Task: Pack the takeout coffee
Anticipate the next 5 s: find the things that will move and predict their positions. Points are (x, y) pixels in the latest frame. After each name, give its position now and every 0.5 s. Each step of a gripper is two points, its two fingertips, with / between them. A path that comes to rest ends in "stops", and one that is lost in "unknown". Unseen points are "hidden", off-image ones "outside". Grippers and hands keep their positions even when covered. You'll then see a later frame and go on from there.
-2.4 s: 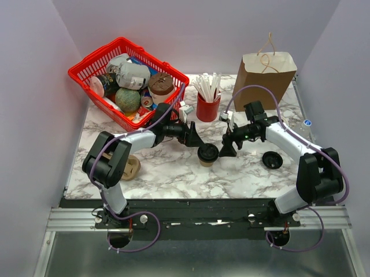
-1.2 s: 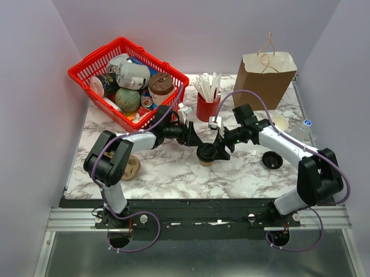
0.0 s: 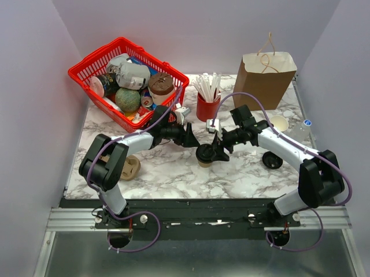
coffee cup with black lid: (206, 155) (205, 155) (204, 155) (204, 155) (202, 155) (201, 155) (201, 154) (203, 152) (208, 150) (212, 148) (212, 149)
robot's left gripper: (193, 141)/(199, 144) (193, 141)/(200, 144) (194, 141)/(200, 144) (195, 140)/(201, 144) (196, 139)/(201, 142) (195, 137)/(201, 141) (192, 134)/(199, 139) (191, 132)/(199, 136) (192, 130)/(200, 134) (190, 134)/(197, 140) (194, 139)/(200, 145)
robot's right gripper: (211, 159)/(212, 145) (211, 159)/(211, 145) (207, 160)/(207, 145) (206, 161)/(206, 146) (200, 161)/(199, 148) (198, 160)/(197, 147) (196, 157)/(197, 144) (201, 153)/(203, 138) (207, 152)/(210, 138) (209, 151)/(213, 138) (208, 150)/(213, 137)

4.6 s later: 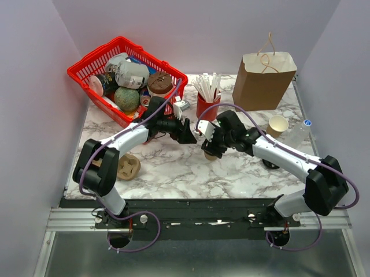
robot's left gripper: (190, 135)/(196, 141) (195, 140)/(200, 145) (199, 144)/(204, 149) (203, 148)/(208, 153) (205, 149)/(210, 154) (205, 148)/(210, 154) (205, 149)/(210, 153) (205, 150)/(209, 153) (204, 152)/(209, 155) (201, 145)/(207, 153) (202, 136)/(206, 147)
robot's right gripper: (209, 152)/(213, 139) (208, 150)/(213, 137) (209, 153)/(213, 140) (209, 153)/(214, 140) (212, 149)/(218, 136) (218, 145)/(225, 139) (216, 149)/(221, 145) (217, 148)/(221, 145) (217, 148)/(221, 145) (216, 148)/(220, 144) (216, 142)/(221, 136)

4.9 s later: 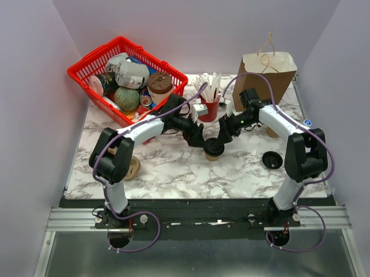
coffee cup with black lid: (213, 149) (213, 149) (213, 149) (213, 149) (212, 150) (199, 141) (185, 138) (167, 139) (161, 141) stops
robot's left gripper: (202, 136)/(207, 146) (199, 120)/(203, 136) (189, 120)/(197, 131) (179, 104)/(187, 119) (161, 93)/(172, 108) (154, 95)/(165, 110) (144, 98)/(157, 112) (132, 97)/(147, 109) (126, 101)/(143, 114) (120, 120)/(137, 133) (116, 144)/(120, 161)
robot's right gripper: (216, 144)/(221, 138) (221, 129)/(227, 119) (228, 120)/(235, 108) (228, 142)/(229, 126) (222, 160)/(219, 143) (205, 150)/(206, 136) (191, 146)/(192, 133) (170, 148)/(170, 135) (163, 152)/(165, 137) (174, 150)/(177, 135) (193, 139)/(197, 124)

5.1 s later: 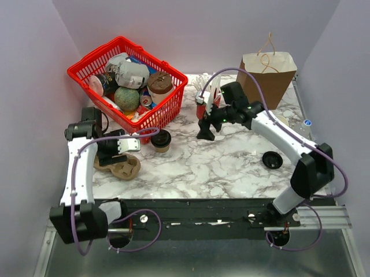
robot's left gripper: (114, 146)/(115, 162) (105, 150)/(101, 162) (112, 149)/(108, 160) (118, 156)/(114, 166) (117, 160)/(114, 170) (117, 160)/(113, 169) (117, 160)/(113, 169) (117, 160)/(113, 169) stops
robot's right gripper: (197, 137)/(201, 122) (213, 140)/(219, 124) (214, 144)/(220, 128) (214, 145)/(220, 129) (214, 145)/(220, 129) (214, 145)/(220, 130) stops

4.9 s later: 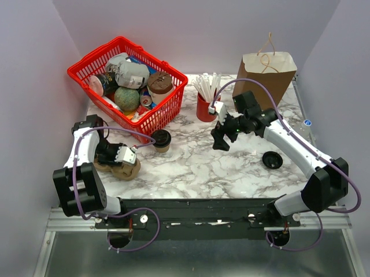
cardboard cup carrier: (116, 162) (116, 161) (117, 154) (133, 156) (160, 175) (161, 176) (158, 172) stops
brown paper bag: (263, 81) (263, 81) (263, 81) (263, 81) (263, 81) (263, 81) (263, 81) (263, 81) (263, 81) (268, 86) (261, 100)
robot's left gripper: (117, 158)/(114, 166) (116, 160)/(114, 166) (112, 146)/(111, 152) (135, 147)/(133, 153) (166, 173)/(163, 179) (166, 174)/(164, 180) (159, 169)/(157, 177) (163, 158)/(161, 172) (166, 145)/(166, 160) (170, 136)/(171, 150) (171, 133)/(173, 147)
robot's right gripper: (213, 147)/(219, 132) (213, 147)/(219, 133) (212, 148)/(218, 133) (218, 109)/(229, 95) (221, 96)/(233, 83) (228, 84)/(241, 70) (251, 77)/(263, 63) (256, 83)/(264, 67) (258, 82)/(261, 72) (262, 84)/(262, 84) (257, 99)/(257, 99)

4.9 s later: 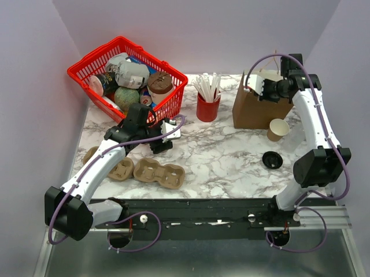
brown paper bag: (264, 99) (250, 106) (247, 113) (241, 119) (233, 126) (228, 129) (226, 129) (226, 129) (224, 126) (224, 127) (223, 123)
robot's left gripper: (171, 133)/(173, 148) (173, 129)/(176, 143) (179, 109)/(186, 121) (189, 94)/(197, 106) (208, 86)/(214, 99) (210, 95)/(216, 106) (212, 100)/(214, 105) (214, 103)/(214, 103) (214, 103)/(214, 103) (215, 105)/(215, 105) (215, 101)/(216, 109)
robot's right gripper: (260, 96)/(260, 96) (243, 114)/(243, 114) (235, 122)/(235, 122) (229, 133)/(229, 133) (229, 133)/(229, 133) (225, 132)/(225, 132) (224, 132)/(224, 132) (222, 107)/(226, 90) (234, 110)/(240, 95) (232, 113)/(236, 98) (230, 108)/(230, 108)

